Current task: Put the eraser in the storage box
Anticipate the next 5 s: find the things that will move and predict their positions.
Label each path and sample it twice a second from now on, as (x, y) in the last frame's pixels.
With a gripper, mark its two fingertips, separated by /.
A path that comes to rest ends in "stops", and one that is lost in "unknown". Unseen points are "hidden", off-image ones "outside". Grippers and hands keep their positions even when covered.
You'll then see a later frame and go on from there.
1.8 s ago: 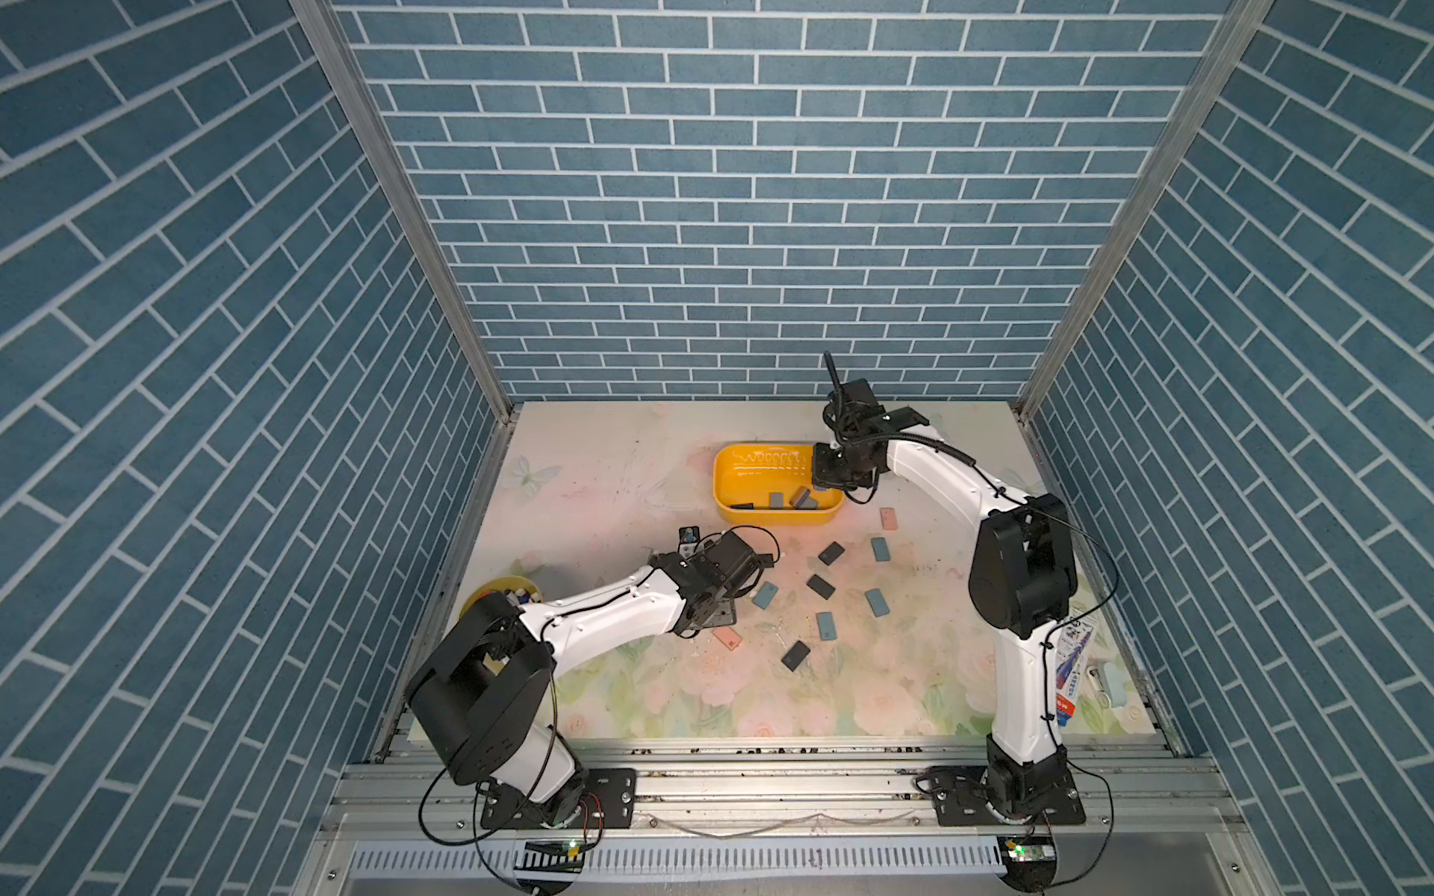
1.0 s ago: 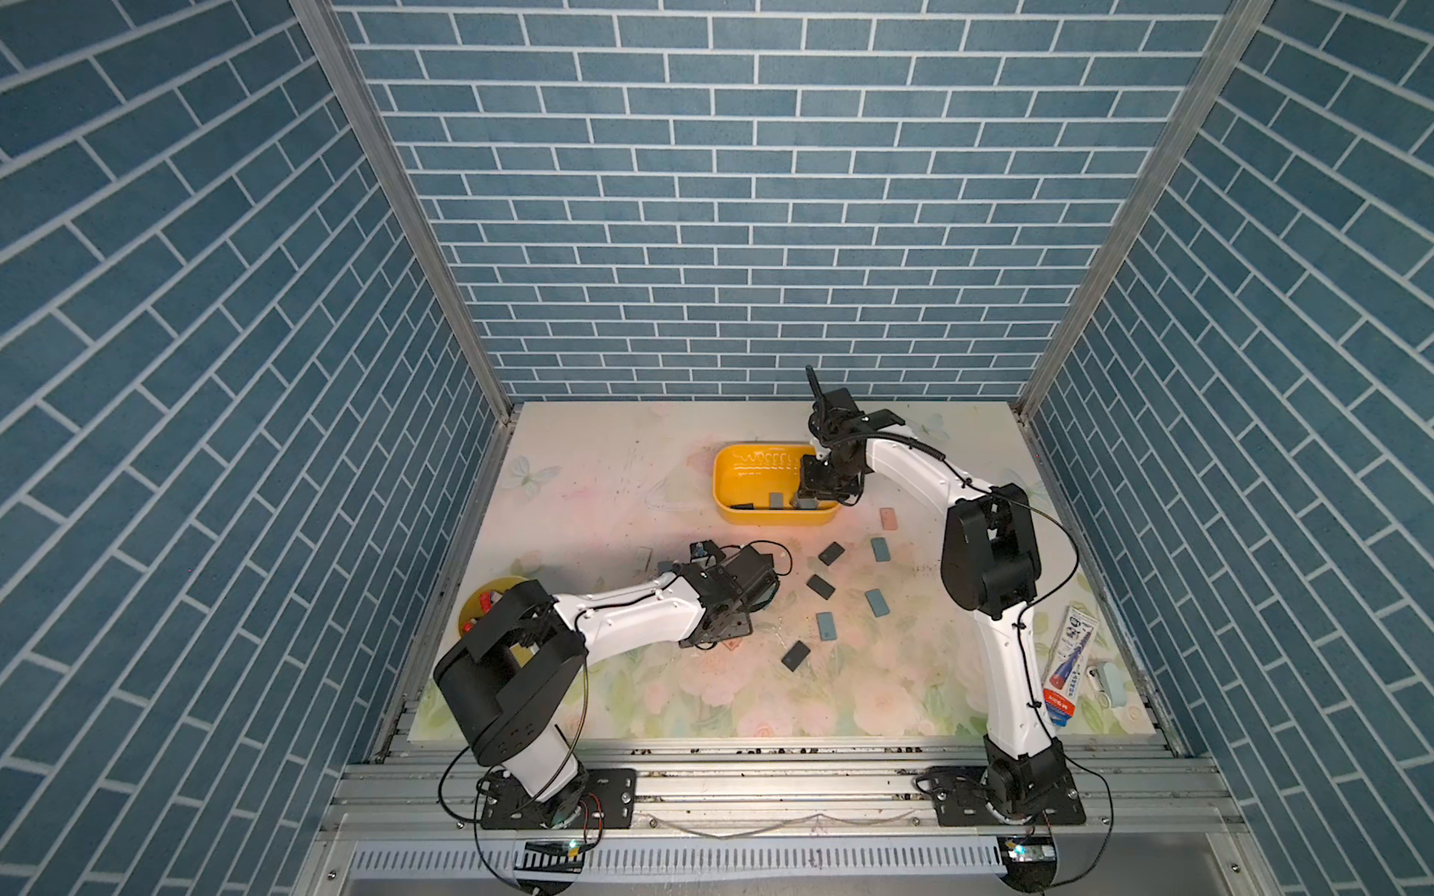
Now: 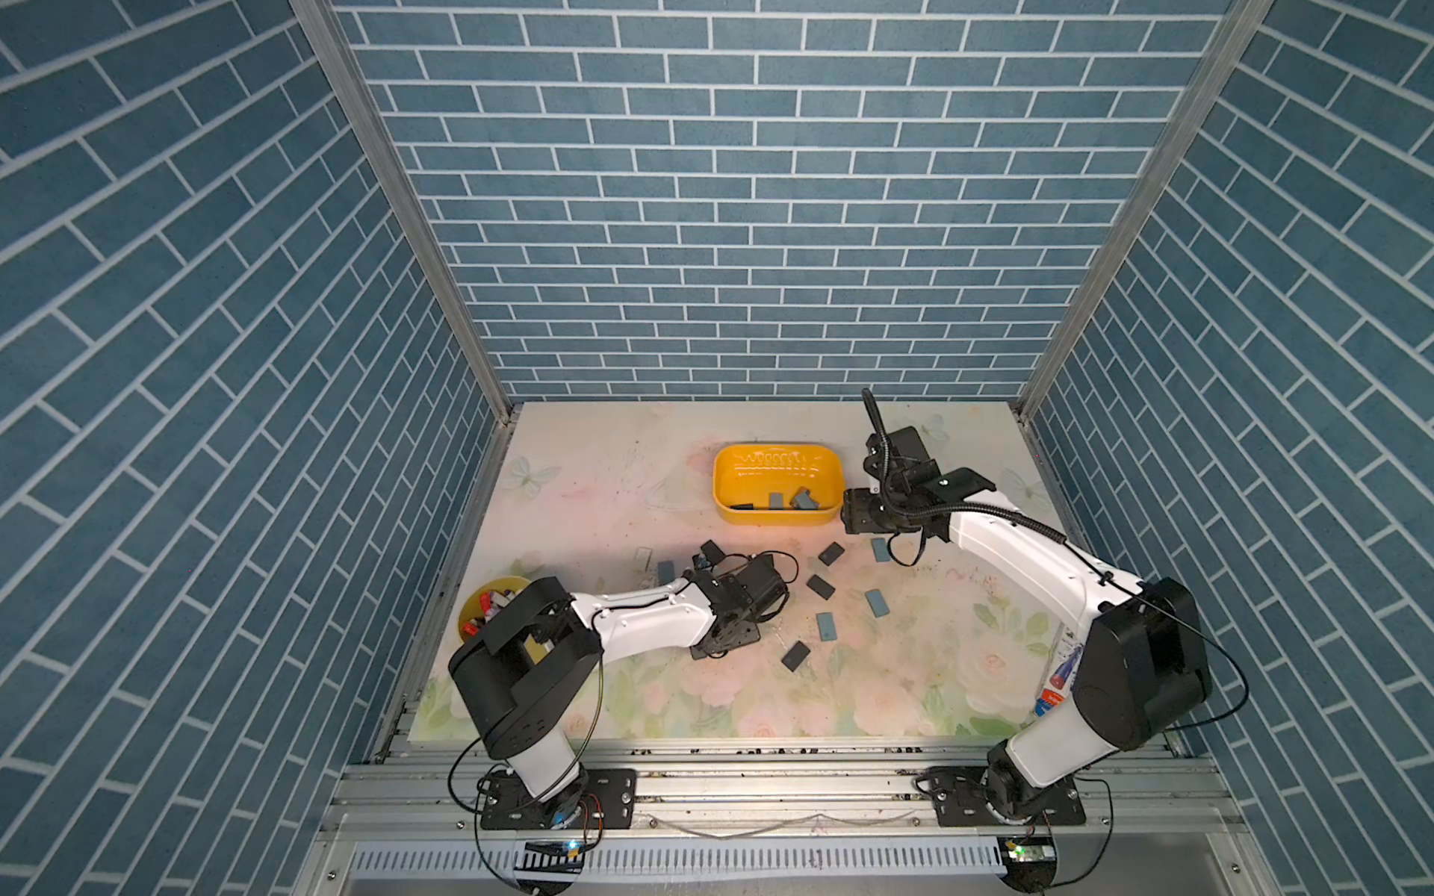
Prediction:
robot's left gripper: (708, 639)/(741, 630) (711, 647)/(735, 638) (709, 645)/(722, 641) (700, 630)/(711, 629) (714, 562)/(725, 562) (742, 505)/(753, 506) (754, 489)/(765, 489) (753, 501)/(766, 502) (751, 501)/(774, 503) (744, 477)/(782, 480) (685, 492)/(730, 489)
robot's right gripper: (842, 514)/(878, 514) (850, 538)/(885, 538) (852, 542)/(887, 543) (871, 569)/(908, 570) (869, 600)/(903, 600) (868, 605)/(895, 605) (871, 610)/(892, 609) (873, 608)/(886, 607) (874, 607)/(885, 607) (872, 600)/(883, 599) (867, 578)/(878, 578)

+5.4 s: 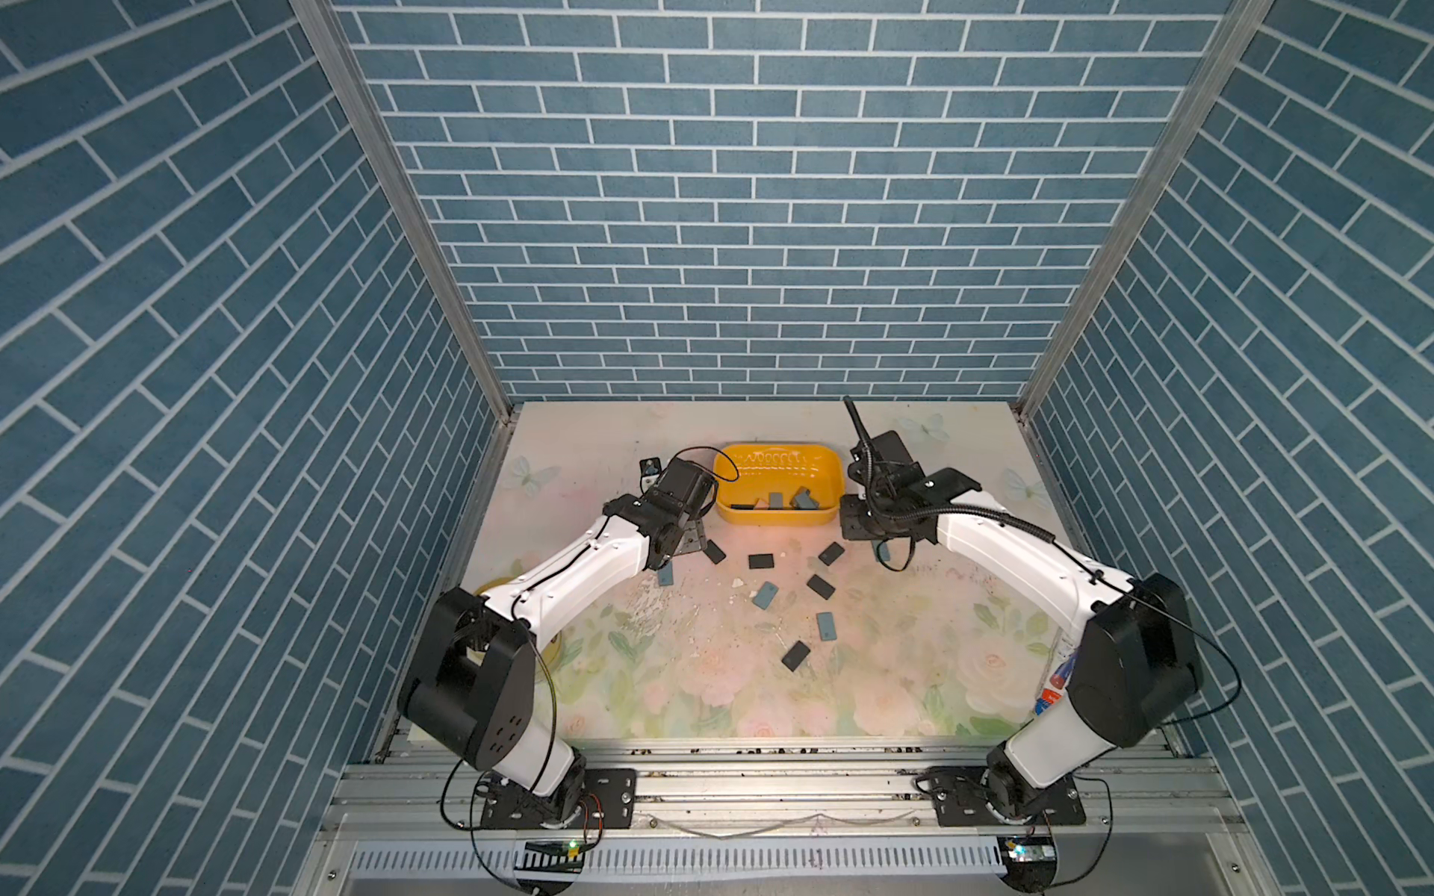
robot's left gripper: (644, 539)/(688, 531) (637, 556)/(677, 548) (641, 568)/(675, 562) (646, 570)/(672, 566) (647, 571)/(674, 566) (653, 577)/(682, 571) (660, 580)/(679, 576) (666, 576)/(678, 574) (679, 566)/(689, 565) (702, 514)/(713, 513) (731, 489)/(742, 488)
robot's right gripper: (846, 523)/(857, 523) (814, 488)/(824, 487) (808, 498)/(818, 497) (806, 501)/(817, 501) (800, 500)/(825, 497) (814, 499)/(842, 496) (830, 525)/(859, 520) (859, 556)/(890, 552) (876, 554)/(905, 554) (872, 556)/(895, 557) (874, 557)/(892, 558)

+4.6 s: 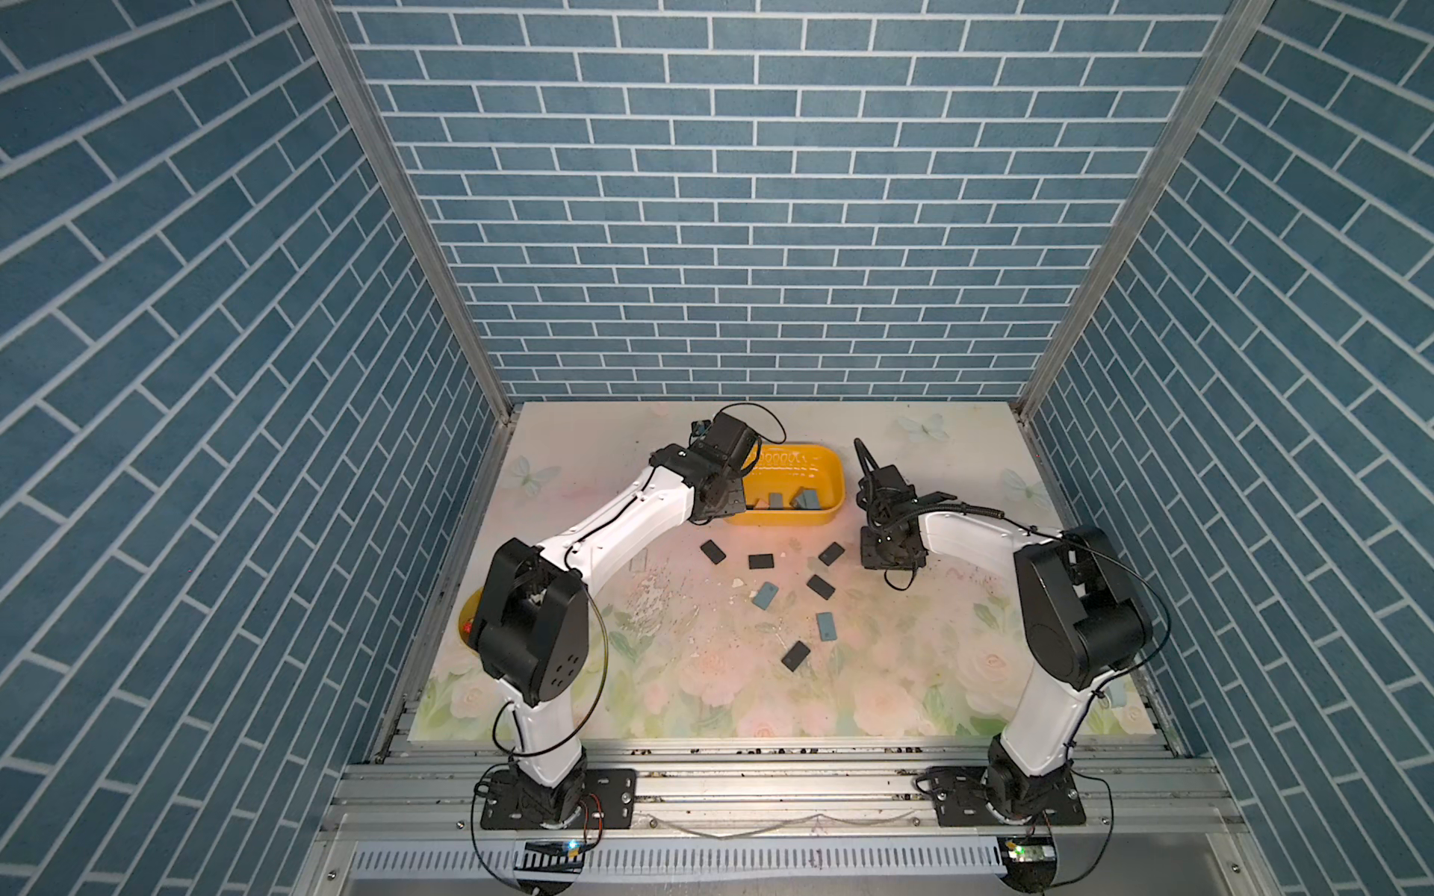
robot's left gripper: (711, 502)/(721, 501) (734, 487)/(746, 487) (745, 490)/(758, 490) (742, 496)/(764, 497) (741, 487)/(776, 488) (717, 476)/(758, 475) (681, 513)/(723, 510) (635, 537)/(677, 531) (615, 552)/(656, 546) (619, 563)/(657, 558) (624, 567)/(654, 562)
robot's right gripper: (872, 558)/(894, 559) (875, 557)/(890, 558) (876, 557)/(888, 558) (876, 557)/(887, 558) (876, 555)/(887, 556) (874, 547)/(884, 548) (853, 521)/(864, 521) (823, 485)/(833, 485) (806, 483)/(816, 483) stops

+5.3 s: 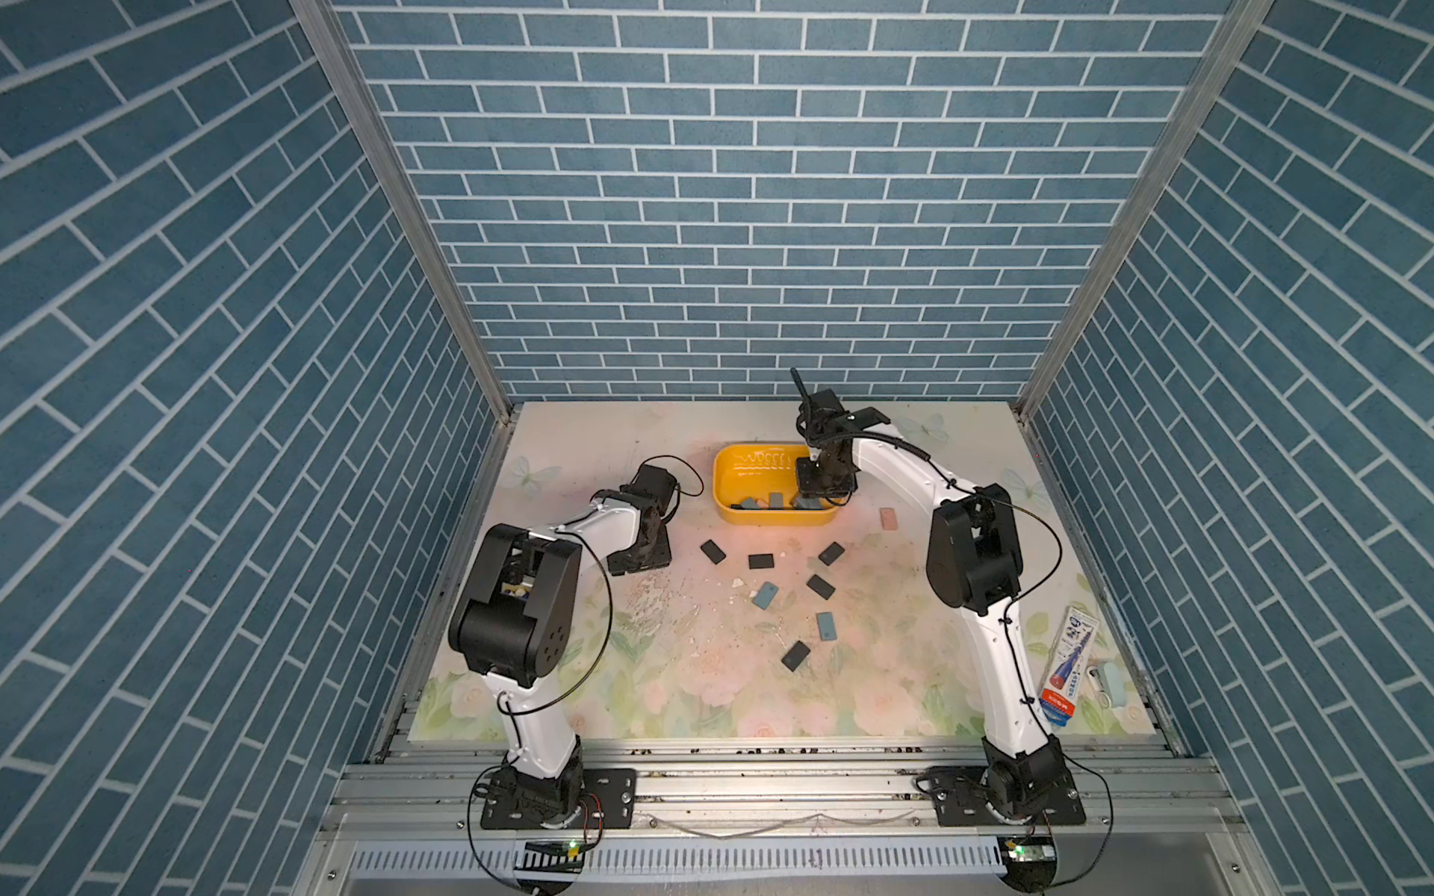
robot's left gripper: (627, 565)/(653, 561) (635, 562)/(651, 559) (640, 560)/(650, 558) (646, 562)/(656, 561) (673, 551)/(683, 551) (697, 498)/(707, 497) (724, 485)/(734, 485) (737, 480)/(747, 480) (742, 497)/(757, 499) (738, 498)/(765, 501) (735, 490)/(771, 493)
robot's right gripper: (802, 494)/(819, 494) (801, 493)/(828, 492) (821, 487)/(852, 485) (852, 532)/(884, 530) (873, 523)/(903, 527) (879, 526)/(904, 530) (880, 522)/(901, 525) stops

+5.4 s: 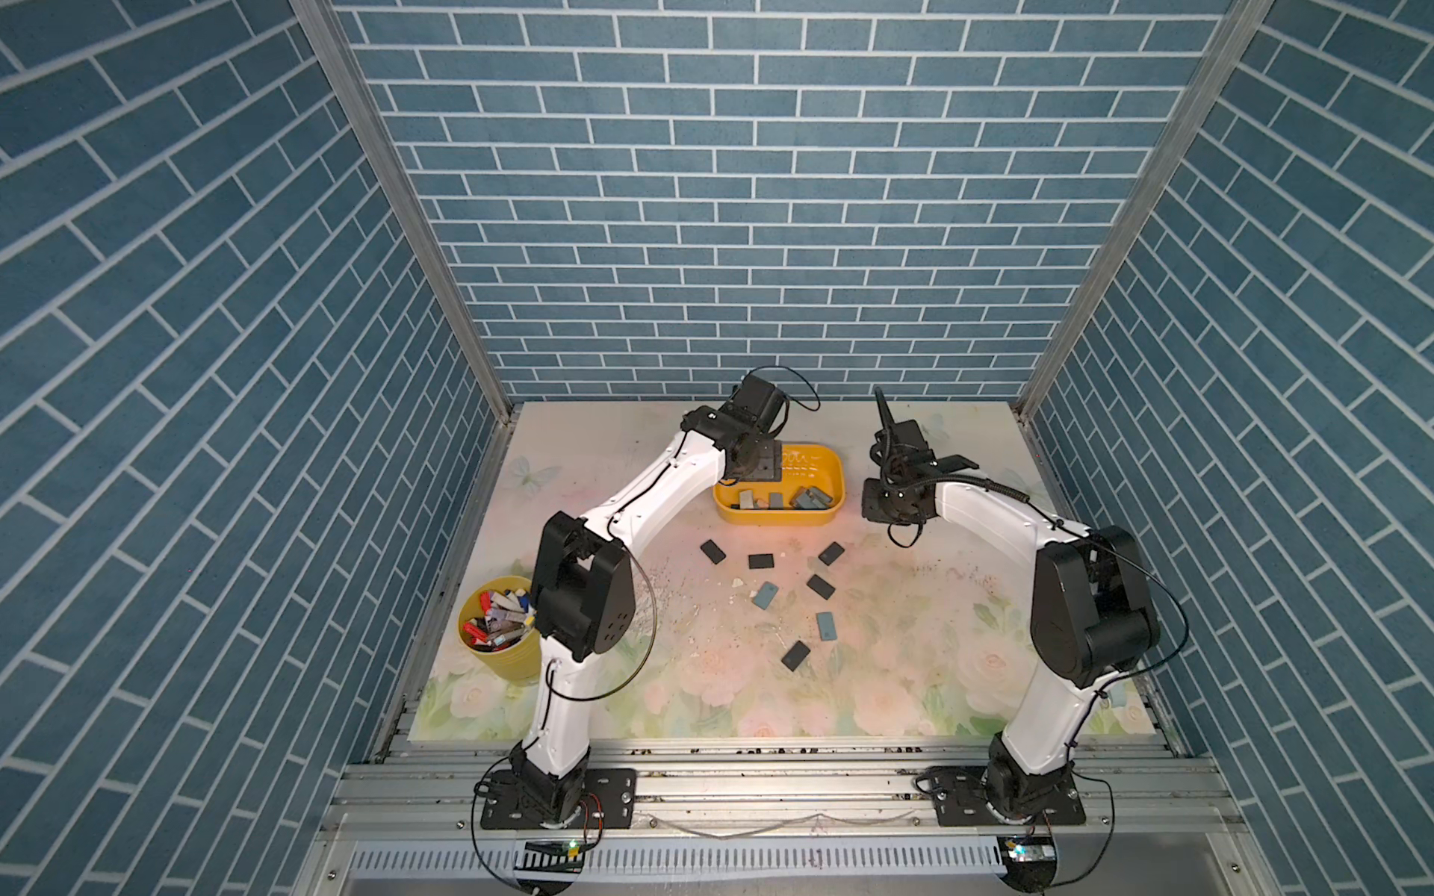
robot's left gripper: (727, 465)/(770, 466) (678, 495)/(728, 491) (652, 536)/(706, 529) (650, 548)/(704, 540) (651, 554)/(704, 546) (664, 562)/(713, 552) (679, 556)/(724, 542) (688, 554)/(725, 542) (698, 559)/(721, 550) (702, 558)/(715, 554) (695, 567)/(704, 565)
robot's right gripper: (870, 510)/(882, 511) (833, 474)/(844, 475) (804, 482)/(814, 483) (799, 493)/(811, 493) (792, 492)/(818, 491) (825, 472)/(860, 471) (836, 526)/(871, 522) (835, 527)/(870, 523) (836, 527)/(872, 524) (838, 536)/(875, 533) (829, 555)/(863, 551)

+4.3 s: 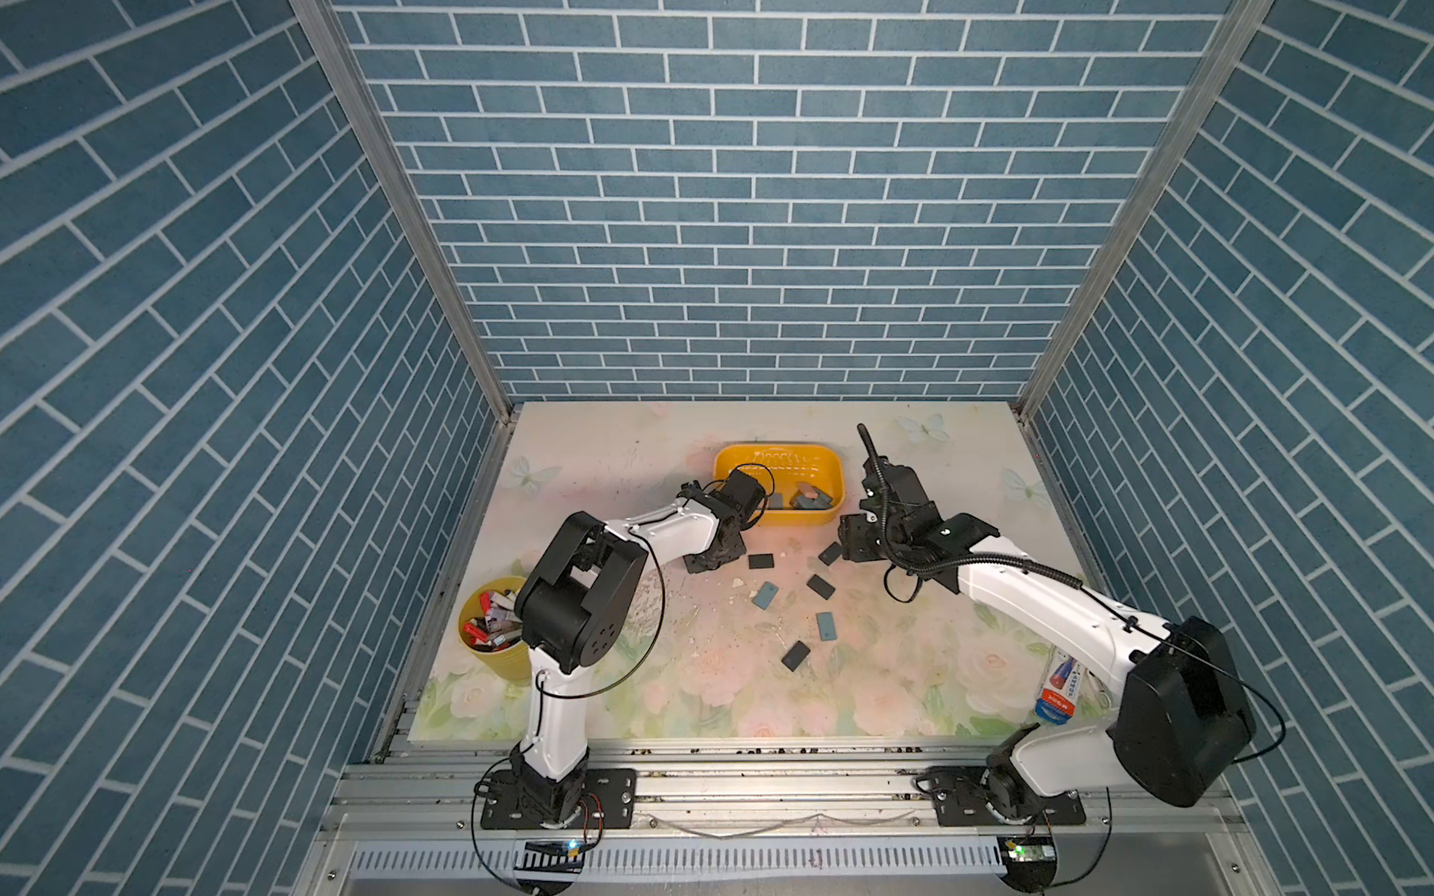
robot's left gripper: (702, 558)/(718, 553) (702, 559)/(712, 556) (691, 559)/(701, 557) (687, 551)/(697, 550) (688, 515)/(698, 513) (715, 482)/(725, 480) (738, 484)/(748, 483) (743, 497)/(756, 495) (733, 495)/(767, 489) (686, 506)/(737, 496) (639, 566)/(695, 553)
robot's right gripper: (839, 532)/(876, 529) (832, 549)/(867, 545) (824, 564)/(855, 560) (811, 578)/(839, 575) (811, 583)/(839, 579) (813, 581)/(840, 576) (813, 577)/(839, 573) (814, 573)/(840, 569) (813, 573)/(839, 569) (810, 590)/(835, 585) (816, 589)/(840, 582)

